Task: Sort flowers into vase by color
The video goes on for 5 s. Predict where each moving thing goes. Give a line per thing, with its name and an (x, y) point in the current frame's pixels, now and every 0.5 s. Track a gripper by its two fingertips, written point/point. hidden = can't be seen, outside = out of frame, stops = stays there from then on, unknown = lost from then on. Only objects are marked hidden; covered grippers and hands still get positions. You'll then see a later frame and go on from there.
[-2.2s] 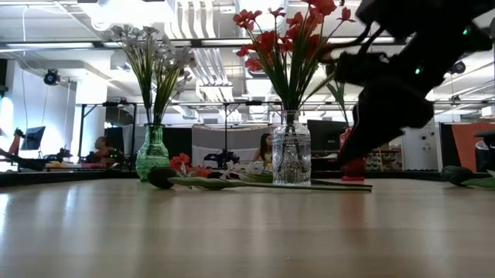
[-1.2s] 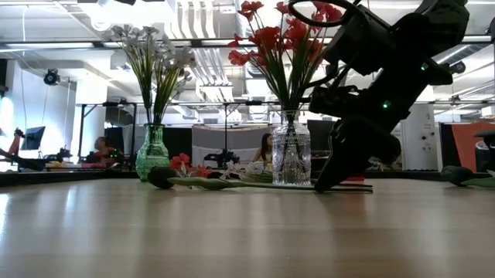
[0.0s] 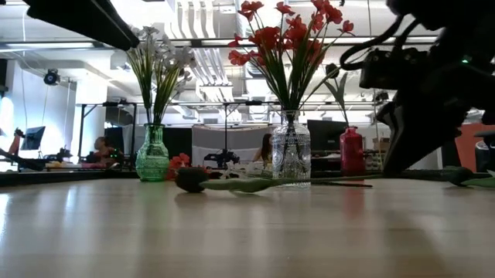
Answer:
black tulip with green stem: (275, 181) (296, 185) (296, 185) (298, 186) (313, 128) (340, 32) (342, 17) (339, 22) (335, 28) (333, 43) (331, 57)
robot's left gripper: (135, 42)/(129, 45) (140, 35)/(136, 37) (143, 30)/(140, 33) (144, 29)/(141, 32) (144, 29)/(141, 33) (145, 28)/(142, 32) (147, 23)/(146, 27) (149, 18)/(148, 23) (150, 19)/(150, 24) (158, 27)/(159, 32) (158, 27)/(159, 31)
robot's right gripper: (384, 176)/(384, 176) (386, 172)/(382, 172) (295, 156)/(297, 156) (276, 196)/(280, 194) (272, 161)/(272, 161) outside outside outside (327, 9)/(327, 9) (333, 40)/(334, 41) (328, 50)/(329, 50)

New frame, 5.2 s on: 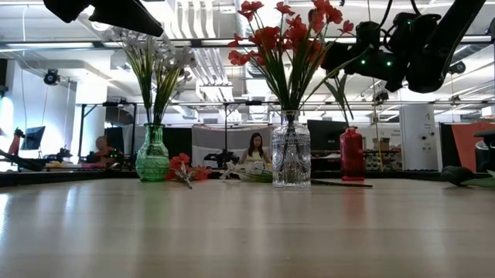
black tulip with green stem: (330, 63) (329, 70) (328, 74) (330, 79) (331, 83) (330, 85) (329, 88) stops
robot's right gripper: (327, 54)/(327, 54) (321, 60)/(322, 60) (320, 63)/(321, 63) (319, 67)/(320, 67) (319, 69)/(320, 69) (318, 72)/(319, 72) (318, 68)/(322, 68) (318, 57)/(324, 57) (324, 43)/(330, 44) (316, 35)/(326, 37) (309, 35)/(323, 38)

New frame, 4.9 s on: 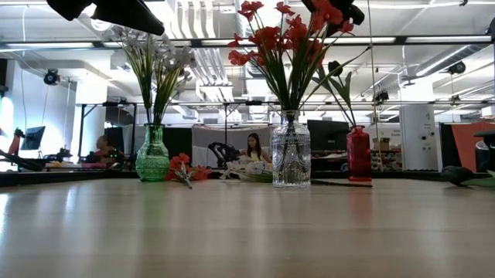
black tulip with green stem: (329, 89) (329, 89) (329, 89) (329, 89) (329, 89) (329, 89) (332, 87) (338, 84) (342, 83) (342, 84) (340, 86)
robot's right gripper: (309, 37)/(322, 39) (306, 45)/(324, 47) (298, 58)/(317, 59) (298, 61)/(314, 62) (304, 57)/(316, 58) (304, 58)/(314, 59) (307, 57)/(313, 58) (313, 50)/(316, 51) (320, 44)/(326, 45) (324, 46)/(333, 47) (329, 38)/(339, 40)

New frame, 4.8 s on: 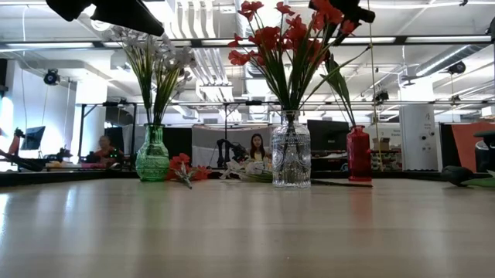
robot's left gripper: (159, 27)/(161, 31) (159, 27)/(161, 31) (159, 29)/(160, 33) (159, 29)/(160, 33) (159, 29)/(160, 33) (159, 29)/(160, 33) (159, 29)/(160, 33) (165, 19)/(167, 20) outside outside outside
robot's right gripper: (325, 45)/(335, 46) (334, 30)/(344, 32) (340, 40)/(350, 43) (335, 71)/(345, 73) (337, 79)/(347, 80) (332, 87)/(343, 87) (332, 89)/(343, 88) (344, 60)/(354, 61) (359, 42)/(369, 45) (344, 45)/(354, 47) (345, 46)/(355, 50)

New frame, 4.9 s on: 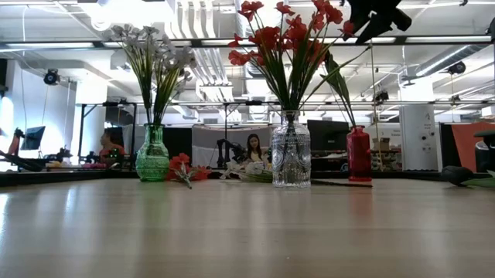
black tulip with green stem: (340, 86) (340, 86) (341, 87) (346, 89) (347, 92) (347, 94) stops
robot's left gripper: outside outside outside outside outside outside outside (195, 5)/(196, 8) stops
robot's right gripper: (345, 41)/(355, 45) (342, 79)/(353, 80) (330, 92)/(342, 93) (328, 95)/(343, 95) (330, 95)/(346, 94) (329, 92)/(345, 90) (326, 74)/(340, 77) (326, 56)/(338, 60) (323, 57)/(334, 62) (321, 55)/(332, 60) (334, 60)/(348, 63)

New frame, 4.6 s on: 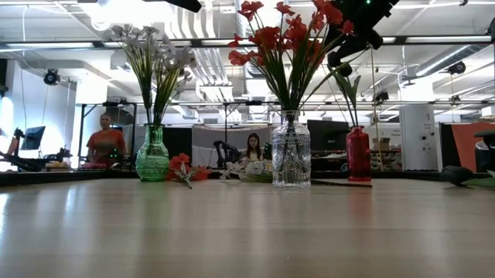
robot's left gripper: (195, 6)/(197, 8) (195, 7)/(197, 9) (195, 8)/(197, 10) (200, 16)/(202, 20) (202, 18)/(203, 24) (204, 24)/(206, 30) (206, 28)/(207, 34) stops
robot's right gripper: (321, 55)/(332, 60) (336, 60)/(351, 63) (339, 55)/(353, 57) (321, 35)/(334, 36) (322, 38)/(337, 38) (323, 53)/(341, 52) (321, 61)/(336, 60) (323, 61)/(335, 60) (326, 58)/(336, 57) (327, 50)/(337, 50) (319, 62)/(334, 62)

